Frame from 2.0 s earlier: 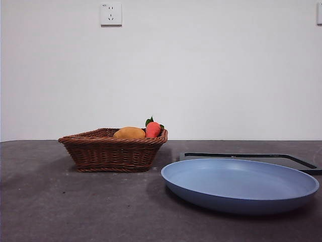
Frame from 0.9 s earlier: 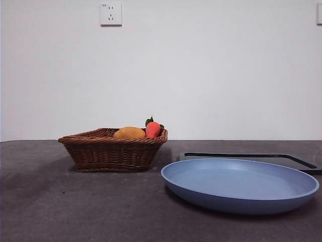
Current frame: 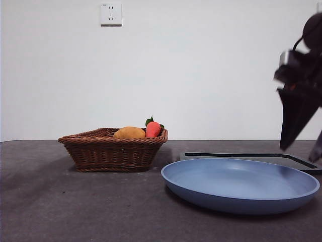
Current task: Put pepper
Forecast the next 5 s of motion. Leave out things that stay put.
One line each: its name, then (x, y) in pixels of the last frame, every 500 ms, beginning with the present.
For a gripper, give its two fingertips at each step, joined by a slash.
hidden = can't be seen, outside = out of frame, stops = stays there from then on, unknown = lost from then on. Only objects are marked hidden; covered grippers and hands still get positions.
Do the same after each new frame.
blue plate: (240, 186) (239, 185) (239, 152) (268, 74) (282, 53) (283, 53) (283, 53) (267, 79) (247, 123) (246, 123) (251, 128)
green pepper: hidden hidden hidden hidden hidden hidden hidden (120, 79) (207, 56) (226, 101) (238, 120)
left gripper: outside outside (3, 32)/(27, 24) (85, 95)/(110, 90) (111, 144)/(136, 142) (106, 159)/(134, 155) (110, 161)/(126, 159) (113, 80)/(132, 84) (197, 57)/(223, 62) (211, 106)/(240, 108) (213, 81)/(240, 73)
right gripper: (283, 150)/(311, 161) (284, 180)/(289, 184) (286, 147)/(292, 151) outside outside outside outside outside (298, 123)/(303, 127) (298, 121)/(304, 125) (305, 124)/(310, 128)

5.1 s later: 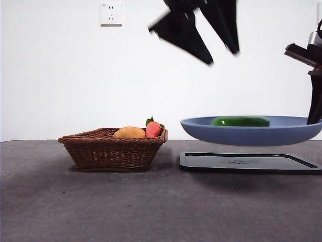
blue plate: (253, 131) (247, 132) (241, 152) (239, 154) stops
green pepper: (240, 123) (239, 127) (234, 149) (233, 151) stops
right gripper: (308, 125)/(313, 129) (293, 128)/(298, 131) (283, 150)/(289, 153) (284, 143)/(292, 147) (304, 85)/(317, 90) outside outside outside outside outside outside

